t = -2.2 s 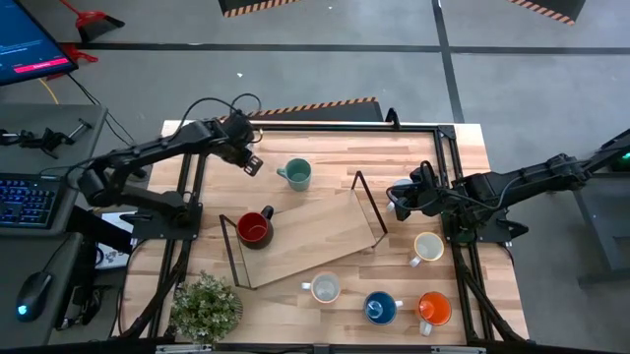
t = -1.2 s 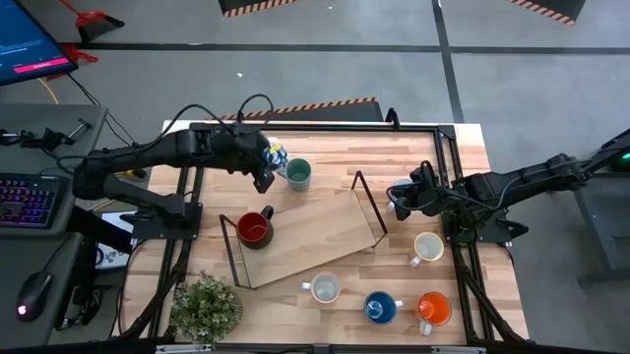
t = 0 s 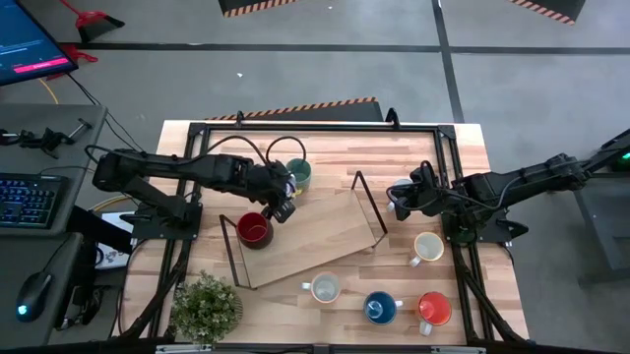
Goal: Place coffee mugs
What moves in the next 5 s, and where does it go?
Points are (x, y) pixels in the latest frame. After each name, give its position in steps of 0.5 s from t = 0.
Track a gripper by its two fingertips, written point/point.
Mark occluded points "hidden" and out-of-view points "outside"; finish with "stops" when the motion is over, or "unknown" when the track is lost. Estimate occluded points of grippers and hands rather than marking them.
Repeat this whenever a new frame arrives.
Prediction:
robot's left gripper: (287, 197)/(287, 197) (297, 215)/(297, 215) (297, 219)/(297, 219) (296, 225)/(296, 226) (296, 227)/(296, 227) (294, 228)/(294, 229) (294, 228)/(294, 228) (294, 229)/(294, 229) (293, 228)/(295, 231) (293, 229)/(294, 232) (290, 225)/(292, 228)

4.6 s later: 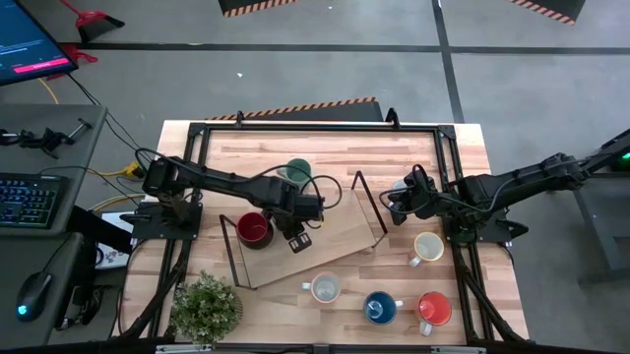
robot's left gripper: (293, 230)/(294, 233) (289, 225)/(291, 228) (289, 225)/(291, 228) (289, 225)/(291, 228) (288, 224)/(292, 231) (288, 215)/(293, 222) (299, 191)/(303, 199) (277, 173)/(282, 181) (277, 180)/(282, 187) stops

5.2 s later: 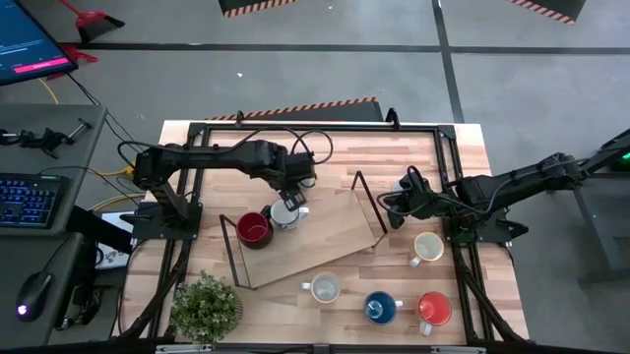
robot's left gripper: (287, 181)/(292, 189) (298, 193)/(302, 201) (299, 198)/(302, 206) (297, 199)/(300, 207) (304, 186)/(308, 194) (303, 176)/(308, 183) (299, 163)/(303, 171) (229, 142)/(235, 150) (229, 183)/(234, 189) (246, 174)/(250, 180) (248, 172)/(252, 178)
robot's right gripper: (384, 200)/(384, 200) (384, 200)/(384, 200) (383, 200)/(384, 200) (383, 201)/(384, 201) (383, 201)/(384, 201) (383, 202)/(384, 202) (384, 200)/(384, 199) (393, 194)/(393, 194) (401, 194)/(402, 194) (415, 189)/(416, 189) (418, 180)/(419, 180)

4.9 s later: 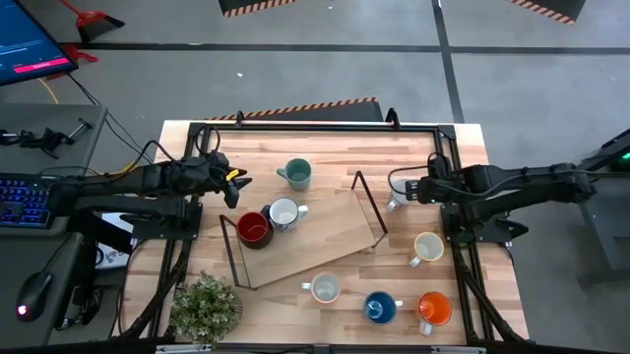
purple patterned mug with white interior: (402, 194) (402, 194) (402, 194) (402, 194) (402, 191) (402, 180) (397, 162) (368, 133) (337, 152) (326, 177) (322, 192)
robot's right gripper: (419, 181)/(419, 181) (411, 187)/(413, 186) (410, 186)/(419, 184) (409, 186)/(419, 184) (404, 190)/(414, 187) (409, 184)/(409, 184) (413, 152)/(413, 152) (381, 122)/(381, 122) (346, 136)/(346, 136) (329, 163)/(329, 163) (322, 180)/(322, 180)

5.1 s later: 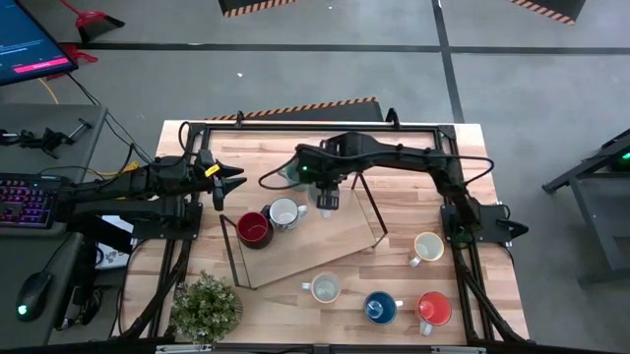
purple patterned mug with white interior: (321, 195) (320, 201) (319, 205) (318, 202) (317, 200) (317, 203) (316, 207) stops
robot's right gripper: (321, 181)/(321, 181) (321, 192)/(321, 192) (316, 196)/(316, 196) (317, 192)/(317, 192) (315, 188)/(315, 188) (315, 190)/(315, 190) (313, 193)/(313, 193) (312, 200)/(312, 200) stops

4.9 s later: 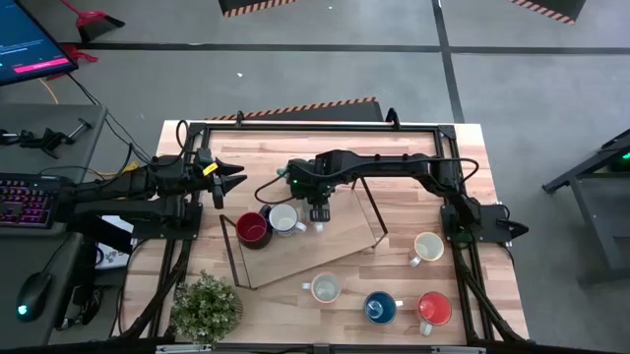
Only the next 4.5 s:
robot's right gripper: (312, 200)/(312, 199) (312, 202)/(312, 198) (313, 201)/(313, 195) (314, 201)/(314, 194) (340, 194)/(341, 187) (377, 196)/(379, 188) (396, 190)/(399, 181) (404, 179)/(408, 170) (404, 195)/(407, 189) (397, 212)/(399, 208)

